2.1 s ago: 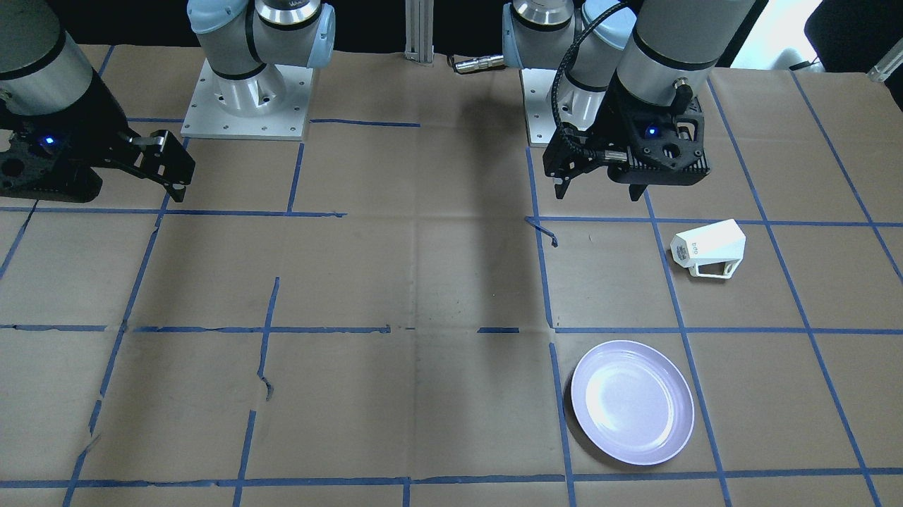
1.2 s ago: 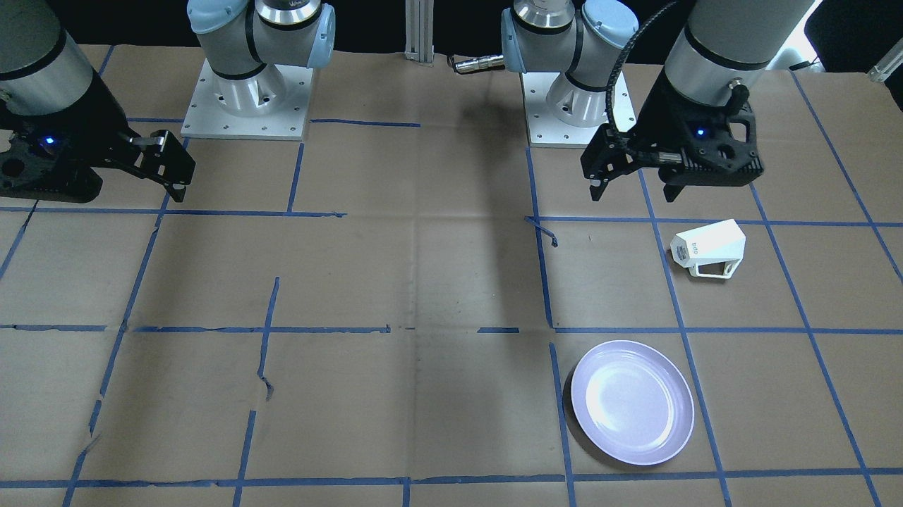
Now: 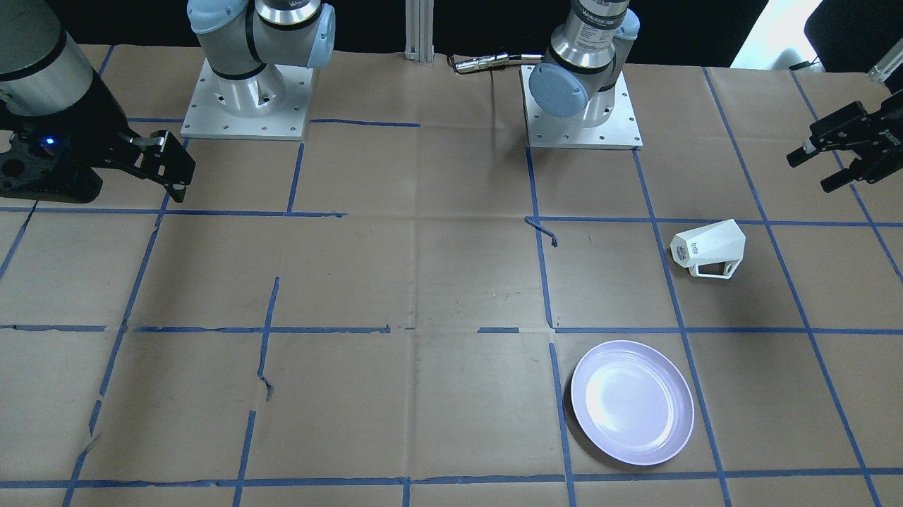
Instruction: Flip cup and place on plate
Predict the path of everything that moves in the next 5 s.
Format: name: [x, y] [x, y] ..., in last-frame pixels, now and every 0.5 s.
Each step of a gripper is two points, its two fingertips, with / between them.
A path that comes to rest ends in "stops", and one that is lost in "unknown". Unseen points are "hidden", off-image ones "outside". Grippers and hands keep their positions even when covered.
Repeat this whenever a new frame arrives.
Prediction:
white faceted cup: [710, 248] [710, 248] [710, 248] [708, 248] [706, 248] [705, 249] [705, 249] [704, 249] [707, 248] [717, 242] [747, 219]
robot's left gripper: [820, 188]/[788, 165] [797, 219]/[786, 190] [767, 250]/[768, 220] [750, 250]/[759, 221] [738, 251]/[755, 224] [736, 252]/[755, 226] [732, 249]/[754, 223] [728, 245]/[747, 223] [727, 232]/[728, 230] [735, 230]/[736, 229] [770, 203]/[770, 202]

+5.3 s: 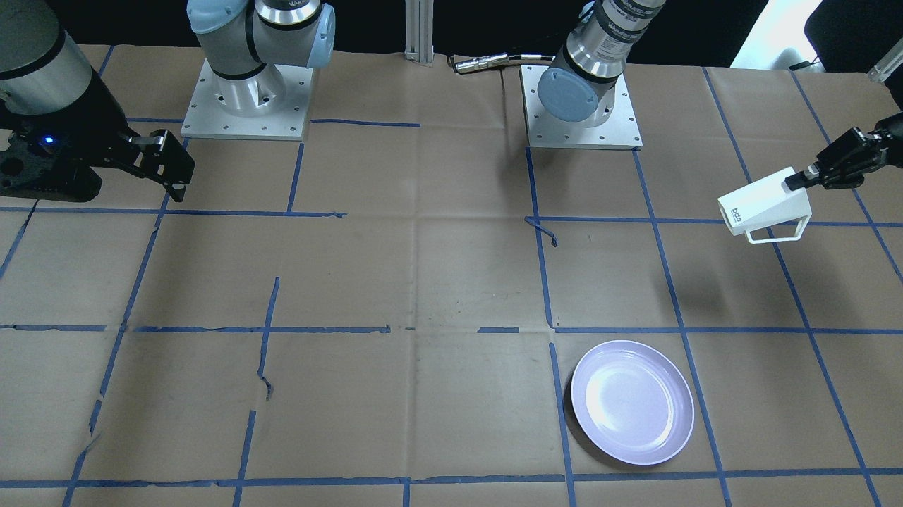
white faceted cup: [765, 206] [762, 233] [751, 265] [717, 316] [686, 349] [659, 362] [632, 376] stops
robot's left gripper: [785, 188]/[785, 187] [778, 199]/[777, 198] [733, 239]/[731, 238] [689, 292]/[687, 291] [654, 334]/[652, 334] [626, 359]/[624, 358] [622, 363]/[620, 362] [638, 376]/[619, 369] [704, 364]/[639, 343] [694, 284]/[623, 273] [629, 219]/[559, 213]

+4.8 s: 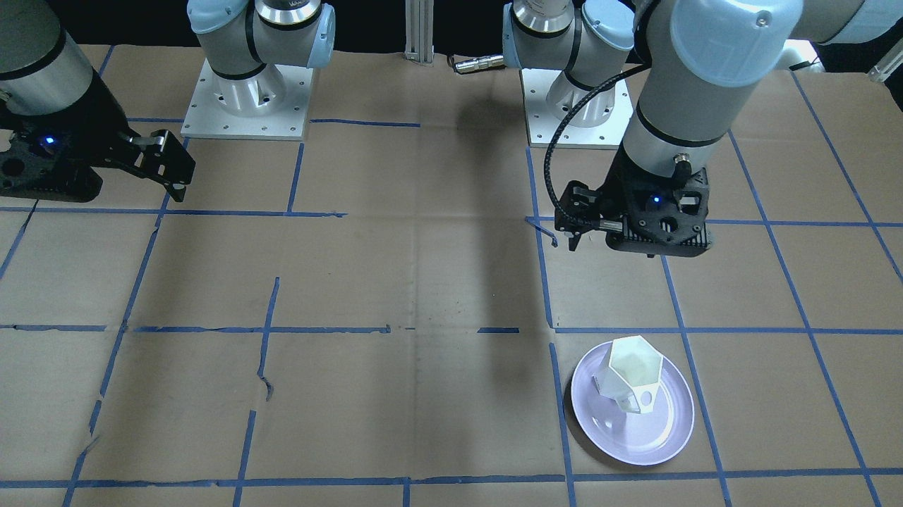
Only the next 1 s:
robot's left gripper: [650, 252]/[579, 245] [627, 194]/[558, 188] [626, 187]/[558, 181]

